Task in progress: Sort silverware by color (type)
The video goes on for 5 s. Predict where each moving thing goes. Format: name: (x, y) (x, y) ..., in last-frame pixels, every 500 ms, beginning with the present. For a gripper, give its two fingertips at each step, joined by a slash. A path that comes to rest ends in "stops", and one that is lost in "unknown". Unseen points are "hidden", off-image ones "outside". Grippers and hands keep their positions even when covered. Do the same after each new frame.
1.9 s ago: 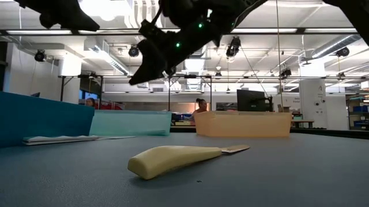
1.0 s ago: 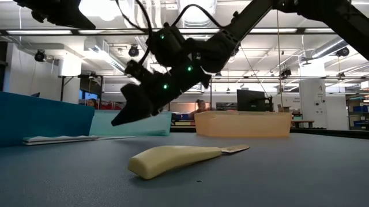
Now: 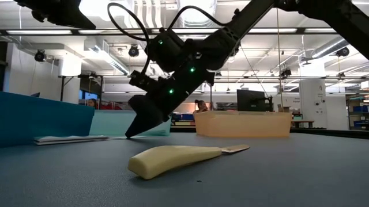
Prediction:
grey-blue handled knife: (84, 139) (88, 139) (88, 139) (88, 139) (88, 139) (88, 139) (88, 139) (88, 139) (87, 139) (87, 136) (98, 121)
robot's right gripper: (129, 136)/(129, 136) (137, 131)/(138, 130) (109, 115)/(110, 115) (102, 119)/(102, 118) (103, 120)/(103, 120) (101, 115)/(101, 114) (95, 115)/(95, 113) (98, 116)/(99, 115) (100, 136)/(102, 135) (102, 149)/(102, 147) (105, 142)/(104, 142)

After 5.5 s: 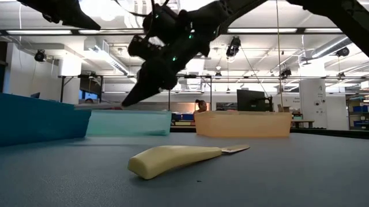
grey-blue handled knife: (108, 106) (117, 97) (125, 89) (134, 81) (134, 80) (134, 79) (133, 78) (141, 96) (160, 137) stops
robot's left gripper: (98, 28)/(99, 28) (116, 32)/(117, 30) (125, 63)/(127, 67) (133, 76)/(136, 80) (136, 75)/(137, 77) (136, 73)/(139, 77) (137, 74)/(138, 76) (138, 74)/(138, 74) (137, 69)/(137, 69) (139, 75)/(139, 75) (138, 69)/(138, 69)
robot's right gripper: (124, 104)/(124, 104) (149, 86)/(149, 86) (148, 78)/(148, 78) (148, 77)/(148, 77) (148, 77)/(148, 77) (147, 76)/(147, 76) (146, 75)/(146, 75) (146, 75)/(146, 75) (146, 76)/(147, 75) (178, 87)/(179, 87) (167, 99)/(172, 101)

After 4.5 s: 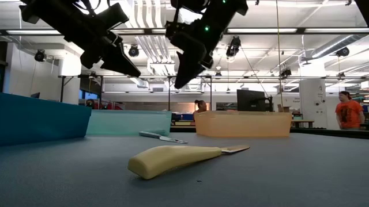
grey-blue handled knife: (161, 137) (161, 137) (161, 137) (161, 137) (160, 137) (168, 137) (174, 135) (174, 135) (173, 136) (152, 125) (138, 120)
robot's left gripper: (139, 75)/(139, 75) (138, 69)/(138, 69) (135, 43)/(135, 43) (134, 36)/(134, 36) (135, 40)/(135, 40) (138, 64)/(138, 64) (146, 115)/(141, 120) (153, 132)/(150, 140) (154, 132)/(151, 139) (151, 133)/(149, 140) (149, 137)/(149, 138)
robot's right gripper: (178, 87)/(179, 87) (167, 99)/(172, 101) (153, 116)/(163, 117) (152, 138)/(162, 136) (155, 142)/(157, 142) (165, 140)/(165, 140) (171, 135)/(171, 135) (171, 134)/(172, 134) (169, 133)/(169, 133) (159, 128)/(159, 128) (146, 119)/(147, 119)

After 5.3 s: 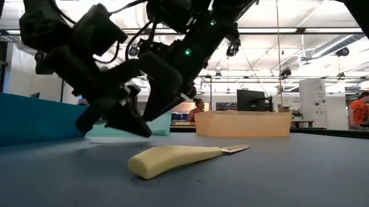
grey-blue handled knife: (133, 121) (132, 105) (131, 90) (127, 99) (133, 116) (144, 132) stops
robot's left gripper: (148, 134)/(148, 135) (140, 102)/(140, 102) (126, 92)/(126, 92) (122, 110)/(122, 110) (126, 116)/(126, 117) (130, 96)/(131, 96) (139, 55)/(139, 54) (127, 36)/(126, 34) (120, 40)/(118, 37) (112, 26)/(110, 23) (112, 29)/(110, 26)
robot's right gripper: (147, 119)/(150, 119) (151, 71)/(156, 72) (163, 40)/(168, 40) (172, 49)/(176, 48) (172, 49)/(177, 49) (172, 51)/(176, 50) (166, 46)/(170, 46) (165, 46)/(168, 45) (162, 48)/(164, 48) (156, 42)/(157, 44) (187, 42)/(184, 47)

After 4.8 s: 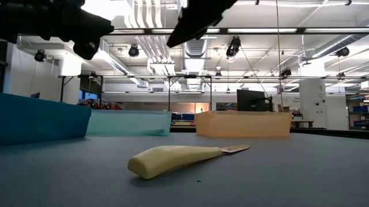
yellow handled knife: (183, 158) (183, 158) (183, 158) (183, 158) (183, 158) (183, 158) (178, 149) (169, 133) (160, 118) (182, 37) (186, 29)
robot's left gripper: (112, 28)/(110, 25) (112, 31)/(110, 28) (114, 28)/(112, 25) (120, 19)/(118, 15) (125, 17)/(124, 13) (127, 22)/(126, 18) (127, 21)/(126, 17) (127, 21)/(126, 17) (127, 19)/(126, 15) (126, 2)/outside outside
robot's right gripper: (168, 42)/(167, 45) (225, 15)/(217, 26) (228, 48)/(217, 51) (226, 73)/(210, 70) (240, 111)/(221, 106) (225, 114)/(210, 111) (205, 158)/(191, 152) (195, 165)/(191, 164) (185, 128)/(183, 128) (180, 43)/(179, 43) (179, 27)/(178, 27)

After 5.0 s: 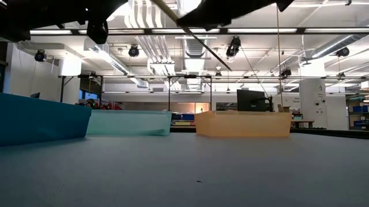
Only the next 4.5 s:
yellow handled knife: (186, 29) (176, 28) (172, 30) (173, 35) (156, 30) (67, 24) (42, 54) (27, 78) (25, 92) (24, 106)
robot's left gripper: outside outside (157, 8)/outside (162, 11)/(163, 8) (161, 11)/(161, 10) outside (55, 31)/(53, 31) (50, 65)/(48, 65) (46, 68)/(42, 69) (46, 69)/(38, 70)
robot's right gripper: (179, 27)/(178, 27) (166, 15)/(167, 15) (164, 20)/(164, 20) (164, 26)/(164, 26) (162, 28)/(165, 28) (163, 31)/(166, 31) stops

